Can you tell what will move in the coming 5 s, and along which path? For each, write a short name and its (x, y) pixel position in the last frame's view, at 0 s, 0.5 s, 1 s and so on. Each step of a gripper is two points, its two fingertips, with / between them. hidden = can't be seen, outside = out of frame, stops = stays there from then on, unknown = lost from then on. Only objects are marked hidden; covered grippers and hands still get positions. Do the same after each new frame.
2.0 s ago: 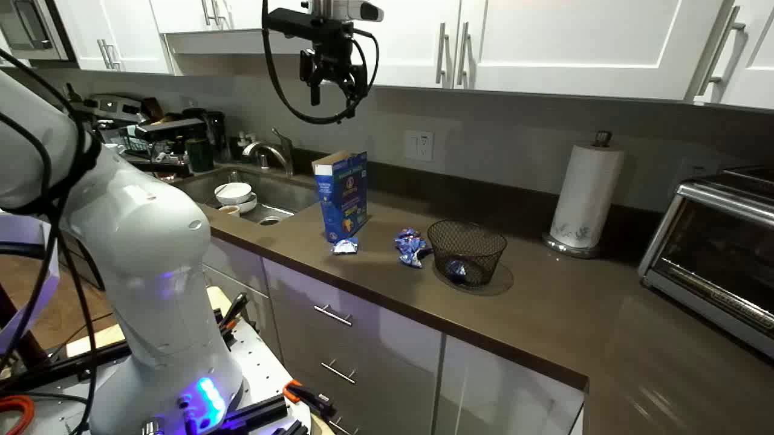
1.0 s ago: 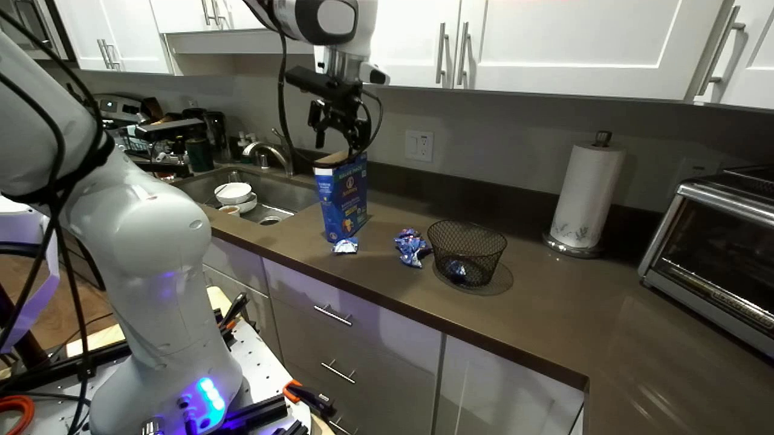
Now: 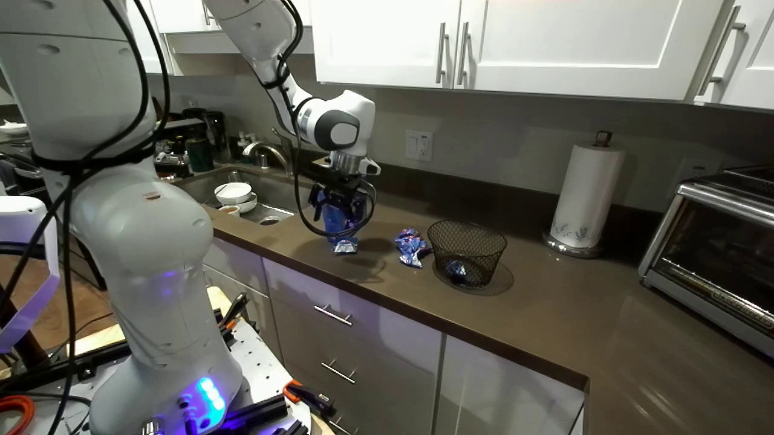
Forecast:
gripper: (345, 233)/(318, 221) (352, 246)/(324, 240) (356, 250)/(333, 247) (356, 249)/(347, 248) (357, 247)/(356, 246) (357, 226)/(355, 226) (356, 214)/(344, 214) (358, 231)/(333, 227) (365, 243)/(336, 240) (363, 248)/(344, 246) (357, 248)/(352, 247)

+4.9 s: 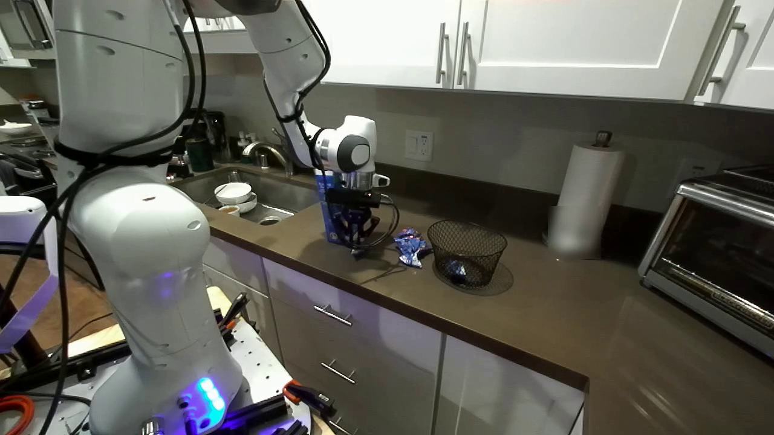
small blue and white snack packet: (358, 249) (359, 249) (359, 249) (359, 249) (359, 249) (356, 249) (350, 250) (347, 245) (355, 208) (359, 176) (355, 160)
gripper: (358, 248)/(351, 247) (358, 243)/(352, 242) (357, 226)/(349, 225) (353, 235)/(330, 230) (358, 248)/(329, 243) (355, 255)/(336, 253) (349, 256)/(343, 255) (347, 251)/(345, 251) (355, 215)/(352, 215) (362, 182)/(359, 182) (358, 167)/(355, 167)

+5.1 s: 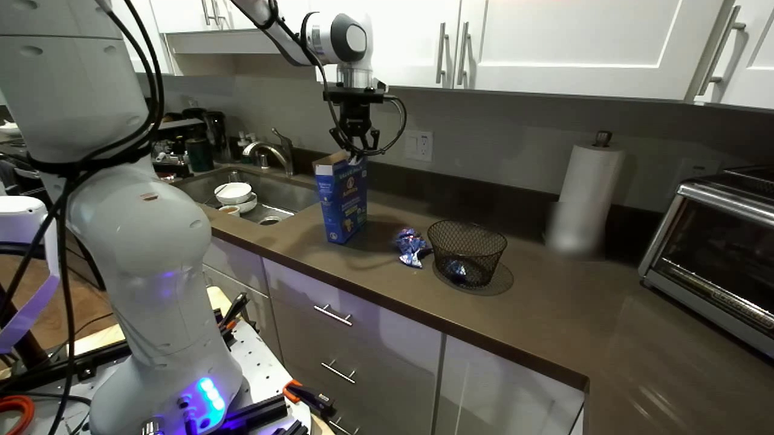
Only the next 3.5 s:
small blue and white snack packet: (354, 158) (349, 151) (343, 149) (336, 147) (332, 145) hidden hidden hidden
gripper: (357, 166)/(354, 166) (351, 159)/(348, 159) (344, 156)/(342, 156) (337, 155)/(335, 155) (334, 154)/(332, 154) (334, 153)/(330, 153) (342, 150)/(323, 150) (349, 148)/(318, 148)

